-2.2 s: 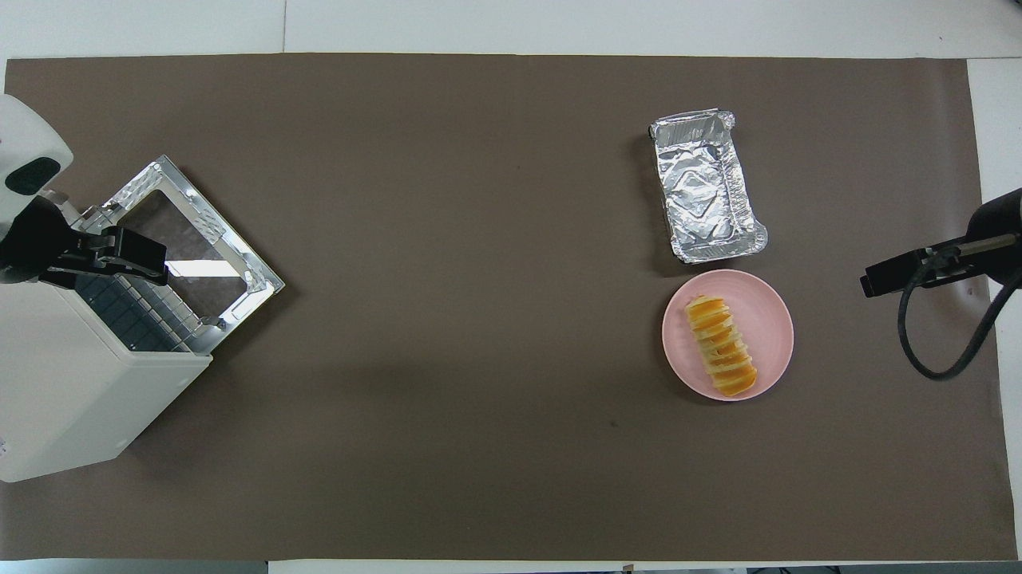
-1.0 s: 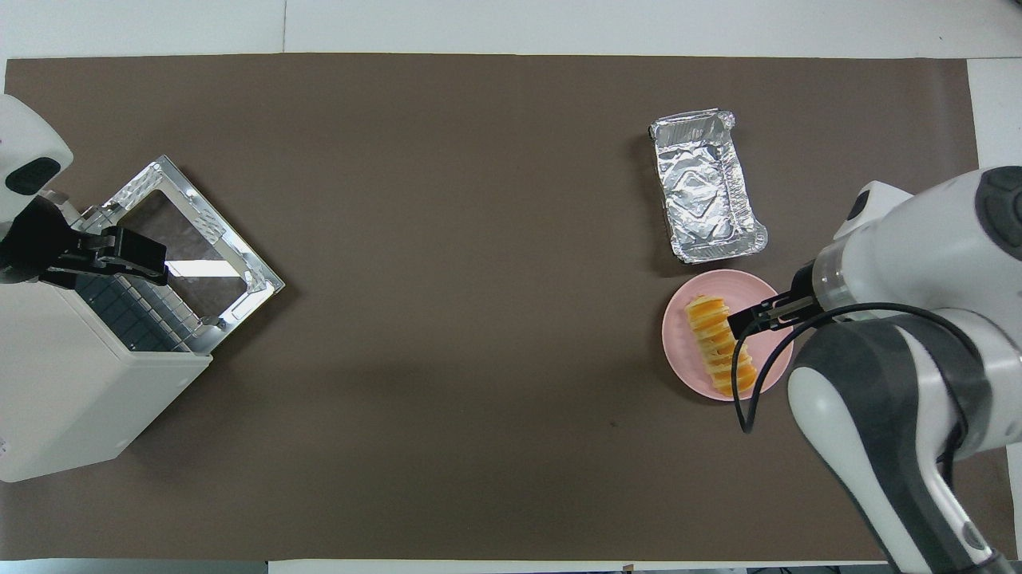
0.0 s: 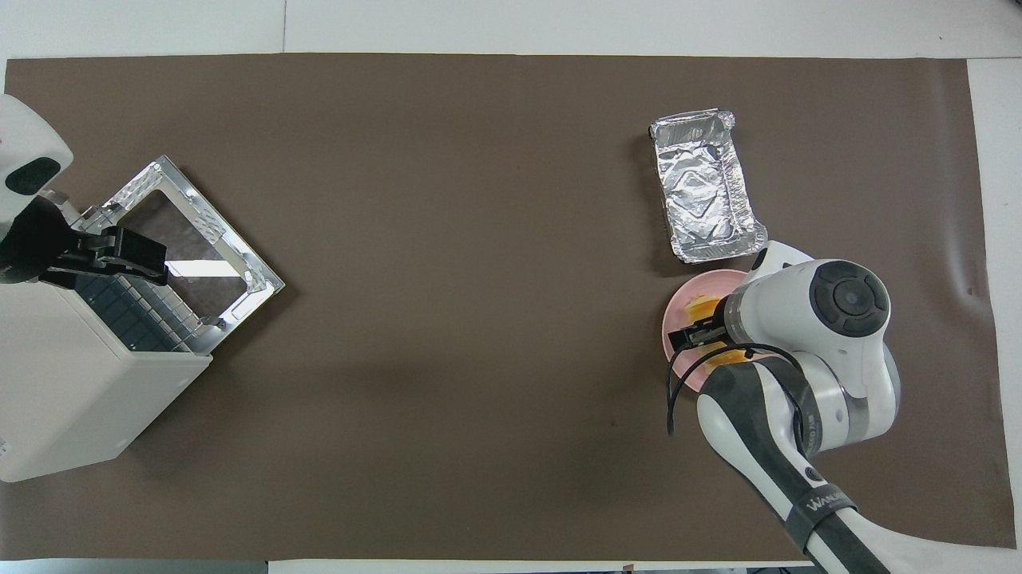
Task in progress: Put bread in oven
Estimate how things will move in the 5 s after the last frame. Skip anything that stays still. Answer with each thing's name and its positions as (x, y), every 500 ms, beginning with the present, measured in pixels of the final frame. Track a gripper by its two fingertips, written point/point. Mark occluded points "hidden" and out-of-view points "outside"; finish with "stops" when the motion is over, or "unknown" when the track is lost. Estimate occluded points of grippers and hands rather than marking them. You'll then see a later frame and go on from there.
golden ridged bread: (722, 344) (722, 343) (732, 319) (742, 294) (740, 238) (715, 195) (695, 188) (694, 190) (696, 190) (696, 190) (685, 201)
robot's right gripper: (734, 317)/(681, 336) (729, 323)/(690, 336) (714, 327)/(704, 330) (736, 306)/(730, 308) (742, 218)/(735, 220) (706, 170)/(700, 171) (690, 173)/(685, 174) (722, 167)/(683, 175) (752, 155)/(718, 162) (743, 170)/(719, 175) (729, 176)/(728, 177)

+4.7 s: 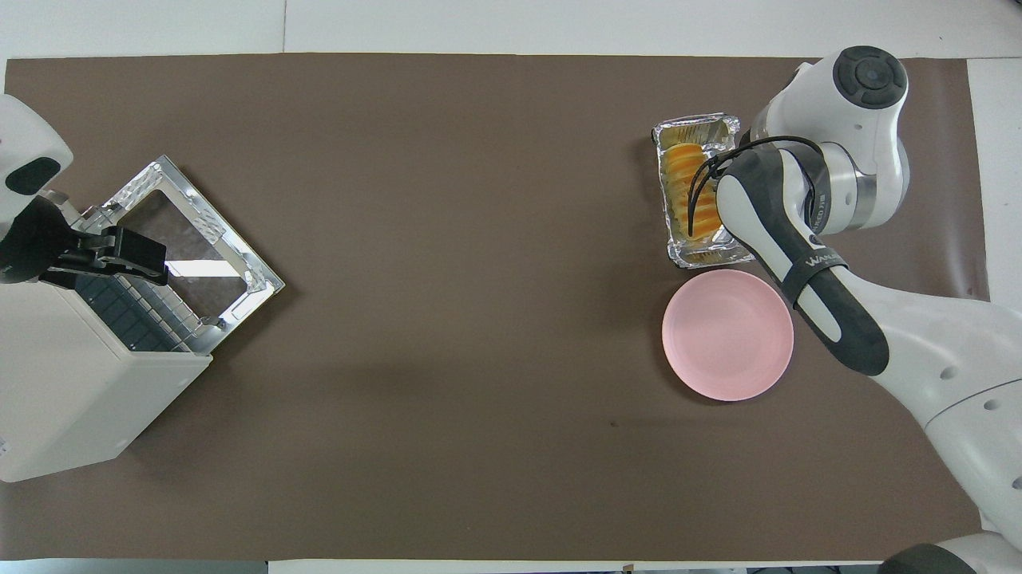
golden ridged bread: (693, 191) (678, 207) (539, 242) (469, 286) (444, 306) stops
aluminium foil tray: (706, 191) (691, 203) (544, 239) (473, 287) (448, 309) stops
robot's left gripper: (159, 270)/(72, 275) (159, 270)/(72, 275) (159, 270)/(72, 275) (159, 270)/(72, 275) (159, 270)/(72, 275) (159, 270)/(72, 275) (159, 270)/(72, 275) (159, 270)/(72, 275) (214, 265)/(126, 264) (450, 251)/(375, 257) (506, 274)/(448, 277)
robot's right gripper: (731, 174)/(727, 175) (722, 182)/(721, 183) (585, 218)/(584, 218) (485, 276)/(484, 276) (490, 291)/(484, 291) (544, 268)/(489, 271) (744, 195)/(676, 207) (868, 223)/(793, 243) (903, 253)/(825, 273) (944, 254)/(865, 268) (948, 258)/(866, 273)

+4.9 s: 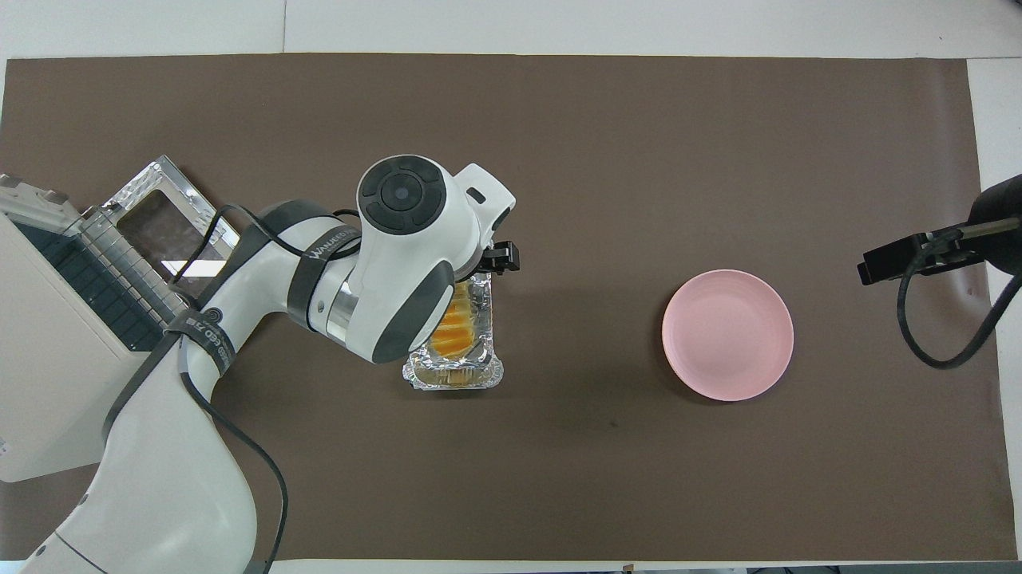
golden ridged bread: (447, 308) (447, 308) (443, 308) (403, 276) (265, 229) (168, 241) (111, 249) (92, 257) (90, 261) (102, 272) (109, 289)
aluminium foil tray: (452, 311) (452, 311) (446, 309) (404, 279) (268, 233) (173, 244) (116, 250) (94, 255) (92, 257) (104, 267) (107, 277)
robot's left gripper: (494, 257)/(433, 262) (513, 299)/(473, 301) (485, 301)/(484, 301) (451, 252)/(450, 253) (305, 192)/(304, 192) (199, 208)/(198, 208) (157, 215)/(156, 216) (134, 222)/(133, 223) (134, 229)/(133, 230) (148, 236)/(147, 237) (148, 251)/(147, 252)

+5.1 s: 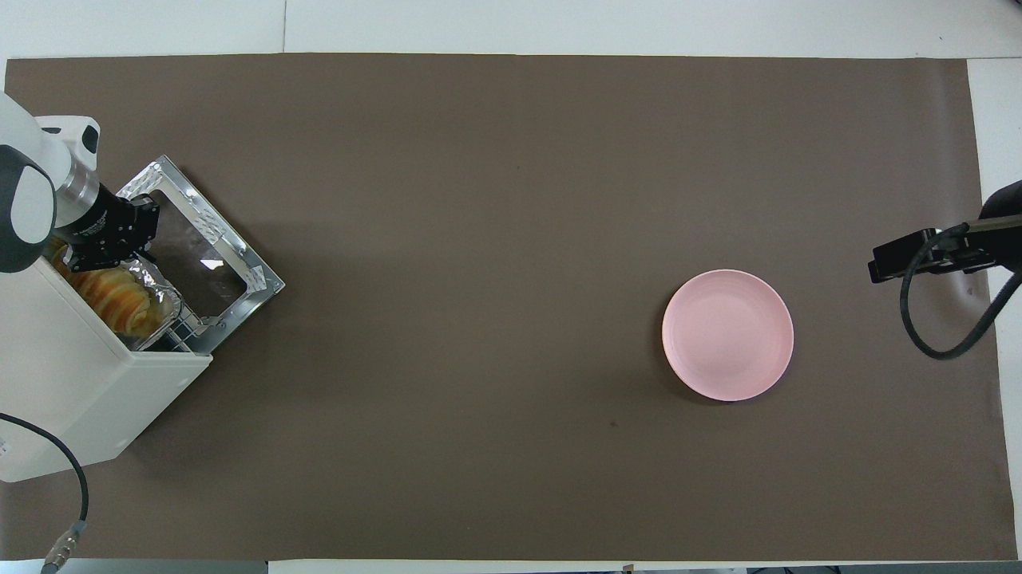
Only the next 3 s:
robot's left gripper: (147, 253)/(146, 254) (136, 246)/(122, 256) (143, 200)/(81, 231) (113, 197)/(30, 207) (97, 250)/(5, 246) (129, 270)/(41, 263) (129, 272)/(40, 265)

